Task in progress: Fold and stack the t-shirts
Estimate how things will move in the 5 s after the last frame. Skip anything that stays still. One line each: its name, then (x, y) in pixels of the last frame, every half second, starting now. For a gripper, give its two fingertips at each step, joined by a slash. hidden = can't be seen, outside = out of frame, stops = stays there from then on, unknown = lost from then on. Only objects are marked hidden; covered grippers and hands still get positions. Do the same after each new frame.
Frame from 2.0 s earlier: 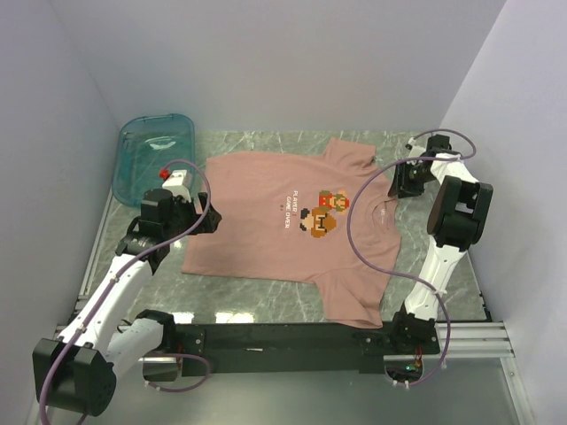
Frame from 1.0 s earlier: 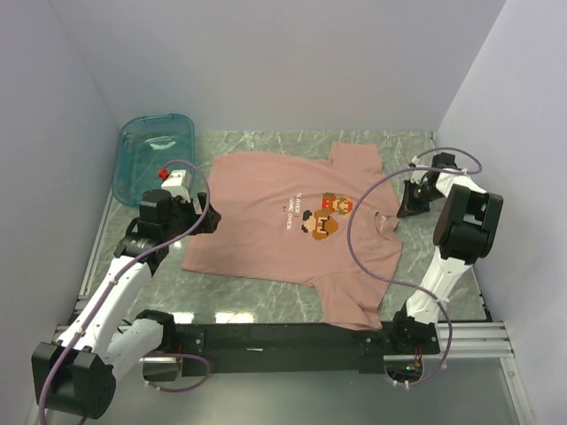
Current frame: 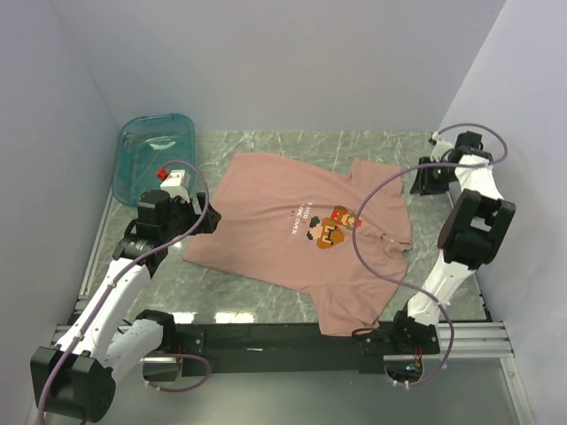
robot's right gripper: (410, 193)/(418, 194) (396, 172)/(406, 176) (395, 165)/(403, 169) (395, 166)/(402, 169) (394, 167)/(402, 171) (392, 167)/(401, 171) (392, 167)/(401, 172) (392, 167)/(399, 171) (393, 169)/(397, 171) (394, 171)/(394, 171) (395, 174)/(395, 174)

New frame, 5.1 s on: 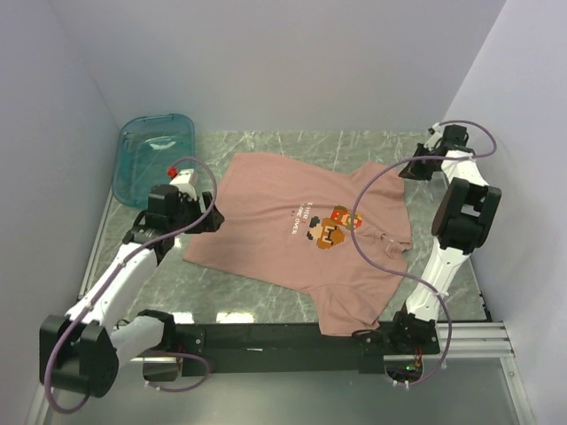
pink printed t-shirt: (309, 234) (308, 235) (310, 238) (308, 247) (308, 247) (308, 247) (308, 247) (311, 249) stops
robot's left gripper: (202, 218)/(223, 218) (224, 241)/(238, 239) (238, 265)/(249, 263) (231, 263)/(251, 260) (218, 191)/(231, 185) (221, 188)/(233, 184) (232, 191)/(232, 191) (272, 215)/(280, 217) (261, 202)/(273, 204) (278, 213)/(288, 212) (280, 217)/(288, 217)
robot's right gripper: (400, 176)/(400, 176) (405, 189)/(405, 189) (407, 189)/(407, 189) (408, 188)/(408, 188) (406, 188)/(406, 188) stops

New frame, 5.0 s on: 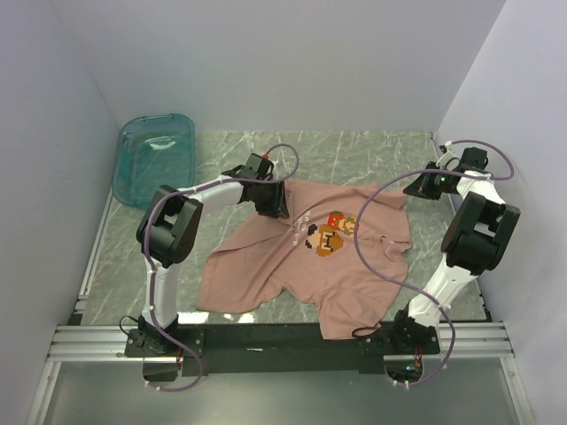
pink printed t-shirt: (315, 251) (315, 251) (315, 251) (318, 225) (329, 144) (319, 198) (320, 240) (307, 258) (308, 237) (309, 221) (313, 214)
robot's left gripper: (280, 217)/(289, 216) (281, 220)/(287, 219) (276, 205)/(276, 205) (223, 149)/(223, 149) (90, 68)/(90, 68) (37, 82)/(37, 82) (194, 119)/(194, 119) (229, 154)/(229, 154) (227, 137)/(227, 137) (226, 137)/(226, 137) (182, 107)/(182, 107)
robot's right gripper: (405, 191)/(405, 191) (405, 191)/(405, 191) (403, 193)/(403, 193) (415, 158)/(415, 158) (549, 60)/(549, 60) outside (451, 98)/(451, 98) (381, 148)/(381, 148) (388, 128)/(388, 128) (391, 120)/(391, 120) (434, 87)/(434, 87)

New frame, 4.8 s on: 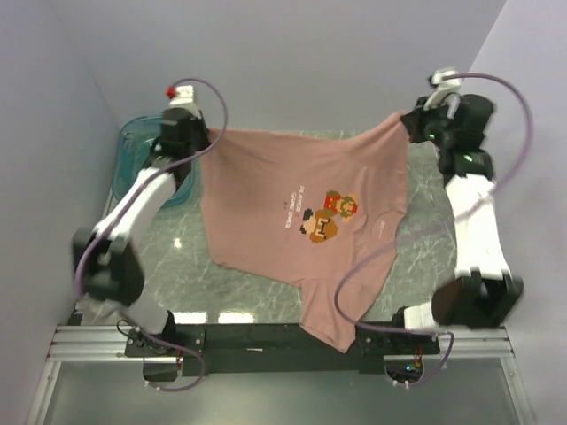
pink printed t-shirt: (309, 215) (321, 212) (332, 208) (309, 237) (309, 210) (308, 208) (307, 209) (307, 210) (317, 198) (332, 163) (334, 207)
robot's left gripper: (207, 131)/(207, 131) (117, 95)/(117, 95) (166, 92)/(166, 92) (234, 139)/(234, 139) (233, 135)/(233, 135) (230, 126)/(230, 126) (226, 120)/(226, 120) (227, 128)/(227, 128) (222, 138)/(222, 138) (183, 73)/(183, 73) (156, 94)/(156, 94)
robot's right gripper: (402, 117)/(402, 117) outside (514, 44)/(514, 44) (402, 133)/(402, 133) (392, 130)/(392, 130) (391, 127)/(391, 127) (382, 139)/(382, 139) (382, 141)/(382, 141) (394, 131)/(394, 131) (509, 63)/(509, 63) (557, 73)/(557, 73)

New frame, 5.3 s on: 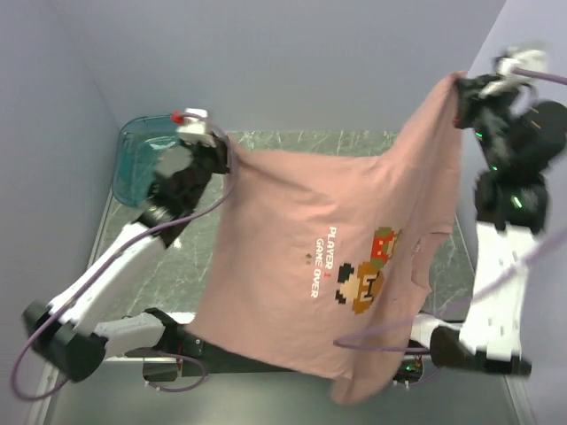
pink printed t-shirt: (332, 250) (310, 250) (308, 236) (305, 221) (303, 209) (303, 209) (303, 210) (303, 212) (303, 215) (303, 218) (302, 221)
robot's left gripper: (226, 137)/(226, 137) (234, 164)/(234, 164) (230, 150)/(230, 150) (214, 143)/(214, 143) (217, 124)/(217, 124) (220, 132)/(220, 132) (220, 134)/(220, 134) (219, 142)/(219, 142) (217, 147)/(217, 147) (212, 147)/(212, 147) (211, 153)/(211, 153)
robot's right gripper: (458, 78)/(458, 78) (380, 146)/(380, 146) (384, 124)/(384, 124) (381, 115)/(381, 115) (381, 115)/(381, 115) (385, 119)/(385, 119) (382, 126)/(382, 126) (379, 135)/(379, 135) (377, 148)/(377, 148) (378, 158)/(378, 158) (377, 166)/(377, 166)

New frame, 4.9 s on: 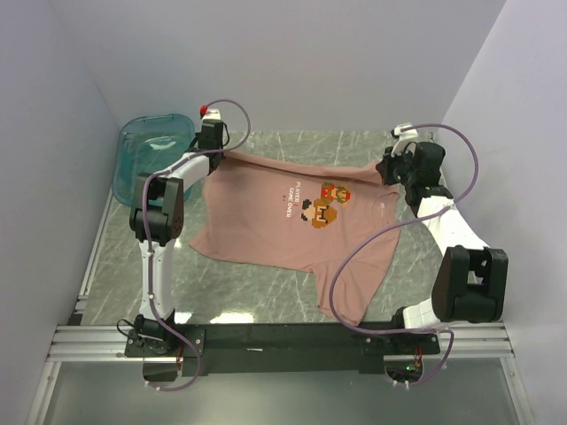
robot's left gripper: (211, 152)/(211, 152) (210, 152)/(210, 152) (209, 154)/(209, 154) (204, 157)/(215, 157) (202, 136)/(216, 134) (192, 139)/(210, 136) (185, 152)/(204, 148) (180, 182)/(199, 179) (180, 194)/(200, 191) stops
robot's right gripper: (377, 166)/(377, 166) (378, 165)/(378, 165) (380, 168)/(380, 168) (380, 169)/(380, 169) (376, 176)/(376, 176) (372, 186)/(372, 186) (369, 201)/(369, 201) (368, 204)/(368, 204) (366, 206)/(366, 206) (362, 232)/(369, 221) (346, 194)/(356, 189)

